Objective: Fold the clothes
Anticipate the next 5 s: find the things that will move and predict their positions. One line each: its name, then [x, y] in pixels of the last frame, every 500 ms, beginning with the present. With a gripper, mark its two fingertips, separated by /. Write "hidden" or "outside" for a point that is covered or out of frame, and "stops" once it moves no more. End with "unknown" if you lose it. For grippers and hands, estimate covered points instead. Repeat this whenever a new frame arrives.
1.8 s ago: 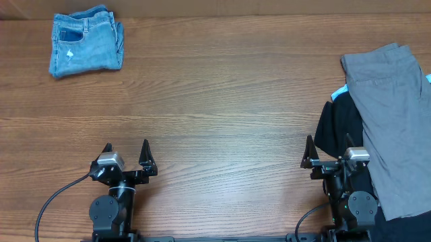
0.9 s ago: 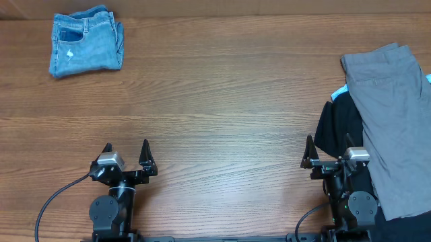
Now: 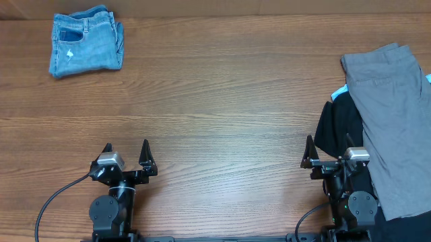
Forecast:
robot's right gripper: [309, 136]/[345, 135] [308, 136]/[344, 133] [287, 149]/[311, 135] [304, 137]/[332, 124] [315, 56]/[353, 56] [339, 27]/[377, 31] [339, 56]/[373, 51] [337, 69]/[368, 62] [346, 77]/[373, 73] [354, 76]/[357, 76] [357, 75]/[357, 75]

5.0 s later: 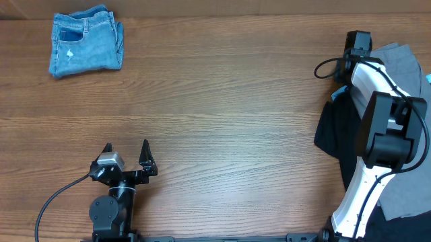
grey shorts: [399, 128] [389, 115] [364, 105] [295, 104] [226, 113] [209, 125] stops
robot's left gripper: [112, 144]/[146, 141] [112, 144]/[146, 141] [112, 144]/[146, 141] [112, 144]/[146, 141] [112, 144]/[146, 141] [112, 144]/[146, 141] [112, 144]/[146, 141] [111, 144]/[145, 141] [118, 137]/[151, 138] [127, 119]/[161, 123] [147, 119]/[174, 114]
robot's right gripper: [357, 75]/[357, 75] [381, 49]/[381, 49] [346, 29]/[346, 29] [229, 36]/[229, 36] [156, 82]/[161, 81] [172, 66]/[202, 60] [255, 67]/[288, 72] [248, 101]/[279, 107] [242, 90]/[273, 95] [240, 80]/[269, 86] [259, 109]/[264, 110]

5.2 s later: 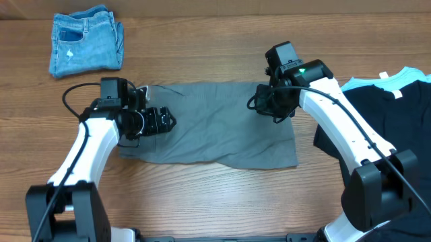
grey shorts: [209, 125] [209, 125] [209, 126] [197, 130] [190, 131] [195, 132] [202, 132] [209, 132] [212, 132] [212, 132] [201, 132]
robot's left gripper: [151, 128]/[175, 121] [155, 137]/[155, 137] [152, 143]/[152, 143] [135, 149]/[135, 149] [125, 147]/[125, 147] [124, 148]/[124, 148] [117, 152]/[118, 152] [102, 138]/[115, 132] [111, 139]/[139, 125] [121, 143]/[140, 135] [129, 139]/[129, 139]
robot's right gripper: [259, 110]/[263, 111] [271, 127]/[271, 127] [274, 145]/[275, 145] [289, 148]/[289, 148] [280, 117]/[280, 117] [250, 143]/[250, 143] [263, 149]/[263, 149] [286, 130]/[295, 135] [276, 111]/[307, 125] stops

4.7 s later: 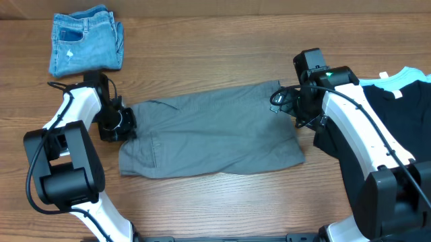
grey shorts: [212, 132] [194, 132] [184, 130] [195, 125] [207, 125] [219, 126] stops
robot's left gripper: [134, 137]/[135, 137] [112, 141]/[113, 140] [108, 113]/[108, 113] [156, 96]/[157, 96] [209, 103]/[210, 103] [214, 100]/[225, 100] [206, 100]/[238, 100] [185, 103]/[199, 101] [186, 114]/[200, 113] [181, 121]/[199, 120] [173, 122]/[191, 121]
robot's right gripper: [276, 110]/[306, 124] [265, 109]/[295, 122] [237, 123]/[266, 131] [230, 129]/[257, 138] [228, 132]/[255, 139] [261, 117]/[287, 128] [276, 106]/[302, 120] [265, 114]/[265, 114] [237, 138]/[237, 138] [258, 150]/[258, 150] [267, 130]/[267, 130]

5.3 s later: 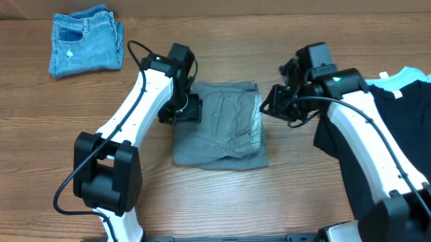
robot's left gripper: [177, 123]/[198, 122] [189, 145]/[190, 145] [182, 163]/[182, 163] [175, 141]/[180, 140] [184, 119]/[186, 119] [181, 126]/[181, 126] [157, 118]/[182, 114] [172, 140]/[172, 140] [176, 161]/[176, 161] [175, 165]/[176, 165] [150, 139]/[182, 132]
robot's right gripper: [260, 111]/[266, 113] [240, 142]/[241, 142] [260, 147]/[260, 147] [265, 109]/[273, 111] [249, 105]/[253, 106] [257, 109]/[257, 109] [268, 104]/[268, 104] [239, 130]/[239, 130] [247, 162]/[247, 162] [259, 154]/[259, 154] [275, 109]/[300, 124]

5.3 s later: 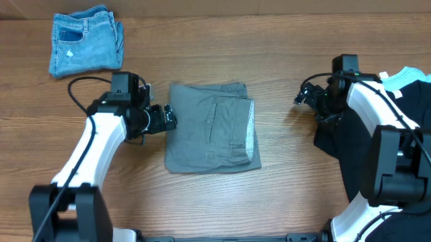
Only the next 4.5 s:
grey shorts: [212, 128] [213, 128] [213, 128] [198, 111] [170, 81] [145, 56] [134, 46] [118, 42] [108, 44] [102, 45]
robot's left gripper: [149, 128]/[177, 121] [165, 131]/[189, 125] [182, 127]/[183, 127] [171, 115]/[171, 115] [147, 65]/[147, 65] [115, 41]/[115, 41] [105, 34]/[105, 34] [90, 26]/[90, 26] [68, 29]/[69, 29] [48, 42]/[63, 38]

